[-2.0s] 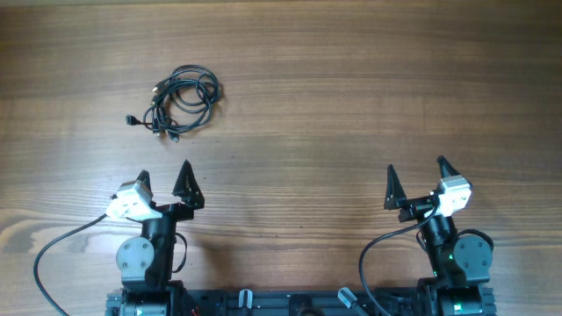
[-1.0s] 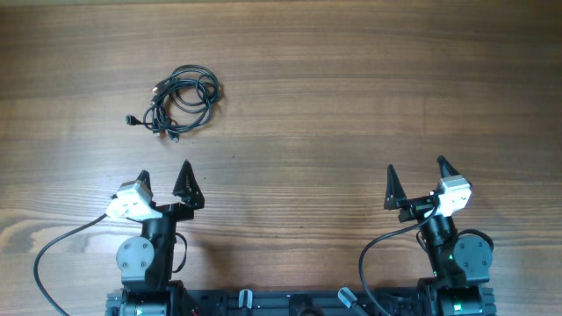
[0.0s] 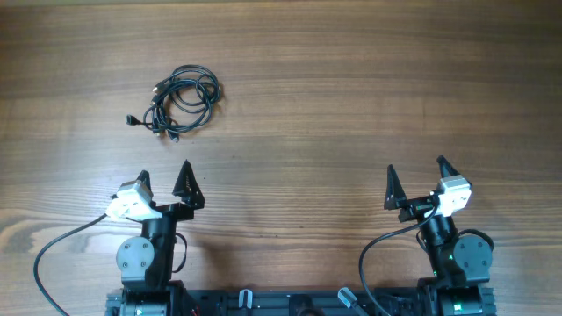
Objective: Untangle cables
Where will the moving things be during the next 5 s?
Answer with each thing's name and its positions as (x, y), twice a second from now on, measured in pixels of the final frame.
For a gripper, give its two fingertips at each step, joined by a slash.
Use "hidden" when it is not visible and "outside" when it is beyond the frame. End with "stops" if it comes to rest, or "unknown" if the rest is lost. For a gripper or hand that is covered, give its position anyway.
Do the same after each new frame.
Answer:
robot's left gripper: (147, 171)/(186, 163) (147, 171)/(186, 163) (147, 171)/(186, 163) (147, 171)/(186, 163) (147, 171)/(186, 163) (147, 171)/(186, 163) (147, 171)/(186, 163) (147, 171)/(186, 163) (147, 171)/(186, 163) (147, 168)/(187, 162) (129, 179)/(176, 162)

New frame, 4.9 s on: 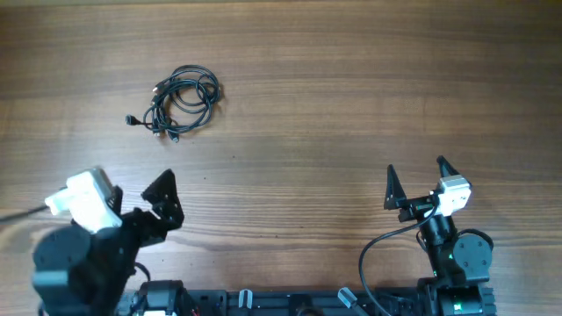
black cable bundle: (181, 103) (181, 103) (186, 112) (190, 122) (187, 131) (181, 140) (176, 149) (179, 150) (183, 150) stops
single black cable: (184, 101) (184, 101) (189, 110) (194, 119) (191, 128) (187, 137) (183, 146) (190, 147) (196, 148) (202, 149) (202, 149)
robot's left gripper: (123, 187)/(171, 173) (188, 130)/(188, 130) (184, 100)/(184, 100) (192, 135)/(192, 135) (167, 167)/(167, 167) (190, 148)/(202, 140) (210, 146)/(219, 138) (210, 140)/(210, 140) (216, 143)/(216, 143) stops

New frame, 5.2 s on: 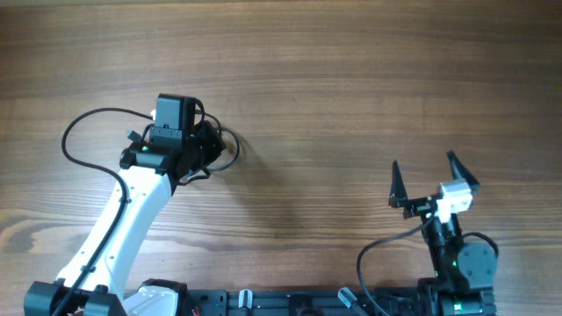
black cable bundle: (186, 151) (223, 146) (234, 152) (238, 160) (241, 166) (245, 172) (249, 178) (252, 182) (249, 178) (257, 182) (262, 181)
single black cable: (202, 149) (239, 141) (250, 144) (253, 151) (254, 157) (257, 163) (260, 168) (260, 172) (253, 170) (264, 171) (270, 172)
robot's left gripper: (216, 144)/(216, 144) (240, 139)/(240, 139) (239, 126)/(239, 126) (241, 135)/(241, 135) (242, 139)/(242, 139) (244, 151)/(244, 151) (244, 151)/(244, 151) (245, 152)/(245, 151) (223, 154)/(223, 153) (253, 165)/(253, 164) (253, 168)/(253, 168)
robot's right gripper: (395, 162)/(447, 152) (399, 153)/(450, 139) (346, 132)/(361, 116) (279, 156)/(299, 149) (262, 157)/(283, 147) (252, 165)/(267, 157) (253, 169)/(254, 168) (274, 161)/(274, 160) (303, 159)/(308, 156) (253, 192)/(259, 181) (263, 190)/(270, 178)

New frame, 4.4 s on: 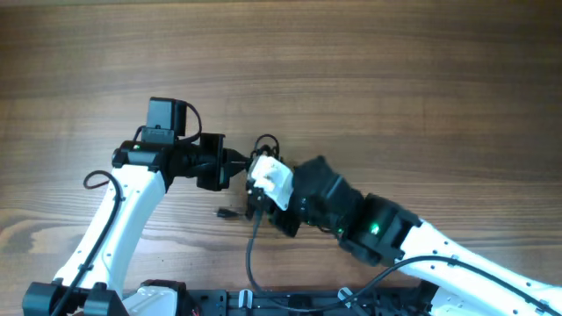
black cable bundle: (256, 182) (261, 181) (266, 181) (270, 181) (307, 173) (297, 169) (308, 168) (310, 167) (309, 171) (311, 175) (299, 173)
single black cable: (263, 170) (269, 171) (275, 173) (281, 174) (304, 161) (293, 154) (304, 154) (308, 154) (307, 157) (311, 162) (312, 161)
robot's left gripper: (251, 162)/(251, 162) (253, 168)/(253, 167) (254, 168)/(254, 168) (253, 168)/(253, 168) (225, 176)/(226, 171) (241, 166)/(262, 156) (262, 172)/(289, 175) (265, 169)/(294, 173) (278, 172)/(278, 172) (263, 171)/(293, 173) (287, 182)/(287, 183)
robot's right gripper: (251, 198)/(256, 187) (258, 188)/(264, 176) (270, 180)/(270, 179) (303, 160)/(304, 159) (314, 144)/(314, 144) (302, 131)/(302, 131) stops

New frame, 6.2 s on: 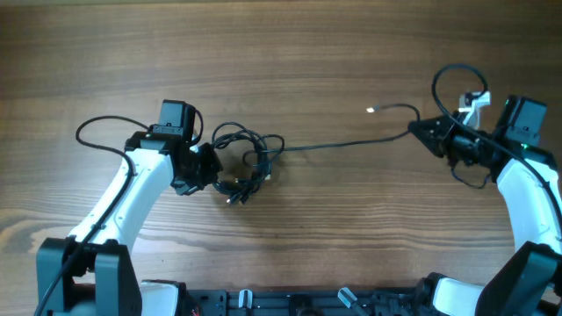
black cable bundle: (241, 163) (228, 163) (236, 160) (264, 159) (268, 159) (269, 158) (275, 157) (273, 161) (256, 161) (234, 158) (210, 158)
single black cable: (306, 148) (292, 158) (267, 169) (290, 170) (291, 171) (291, 170) (297, 165) (313, 155) (351, 144) (381, 148) (420, 180)
robot's left gripper: (214, 177)/(214, 176) (204, 178)/(205, 177) (202, 174)/(203, 173) (247, 168)/(248, 168) (247, 168)/(248, 168) (247, 168)/(248, 168) (255, 170)/(255, 170) (250, 172)/(250, 172) (227, 176)/(228, 175) (212, 179)/(213, 178) (181, 182)/(182, 182)
robot's right gripper: (411, 125)/(411, 125) (430, 149)/(434, 155) (377, 143)/(396, 155) (305, 155)/(322, 162) (283, 163)/(295, 170) (286, 168)/(287, 168) (303, 159)/(304, 159) (339, 141)/(340, 141) (462, 117)/(462, 117) (486, 156)/(486, 157) (499, 182)/(499, 185)

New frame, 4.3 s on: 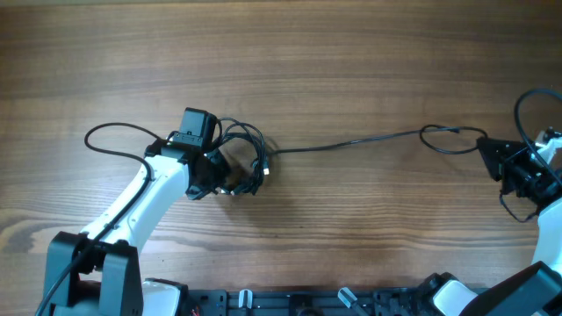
black cable bundle: (239, 158) (227, 158) (184, 159) (198, 155) (202, 155) stops
single black cable: (379, 141) (385, 157) (472, 213) (461, 191) (461, 184) (462, 147) (462, 130) stops
robot's left gripper: (218, 179)/(218, 179) (204, 178)/(205, 178) (173, 181)/(174, 181) (187, 177)/(188, 175) stops
robot's right gripper: (480, 141)/(480, 142) (494, 177)/(495, 179) (500, 177)/(500, 183) (448, 143)/(467, 167) (421, 160)/(433, 168) (447, 94)/(448, 94) (431, 84)/(470, 104) stops

